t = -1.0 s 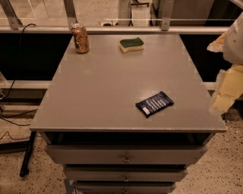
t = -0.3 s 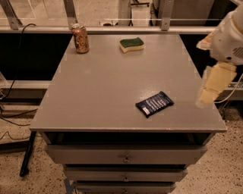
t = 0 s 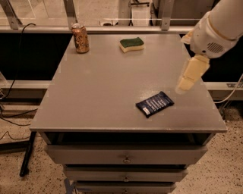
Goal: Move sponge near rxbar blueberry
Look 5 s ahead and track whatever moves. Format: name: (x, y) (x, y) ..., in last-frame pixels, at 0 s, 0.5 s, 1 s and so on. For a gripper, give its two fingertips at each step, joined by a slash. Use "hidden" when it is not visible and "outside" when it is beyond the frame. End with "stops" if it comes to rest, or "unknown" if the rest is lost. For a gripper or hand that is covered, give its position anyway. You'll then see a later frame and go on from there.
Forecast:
green and yellow sponge: (132, 45) (132, 45) (132, 45) (132, 45) (132, 45) (132, 45) (132, 45) (130, 43) (124, 41) (128, 46) (134, 58)
robot gripper with yellow fingers: (179, 92)/(181, 40) (156, 72)/(166, 32) (136, 56)/(155, 28) (129, 52)/(149, 26) (129, 51)/(148, 29) (129, 51)/(147, 32) (129, 50)/(142, 35) (130, 47)/(137, 37) (126, 44)/(134, 33) (132, 49)/(138, 36) (139, 60)/(142, 45)

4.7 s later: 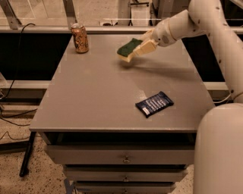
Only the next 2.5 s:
green and yellow sponge: (130, 50) (136, 62) (141, 72) (142, 77) (143, 81) (142, 83)
robot gripper with yellow fingers: (134, 53)/(140, 39) (142, 64)/(143, 48) (148, 74)/(145, 57) (150, 80)/(145, 61) (151, 84)/(146, 64) (165, 93)/(151, 54)

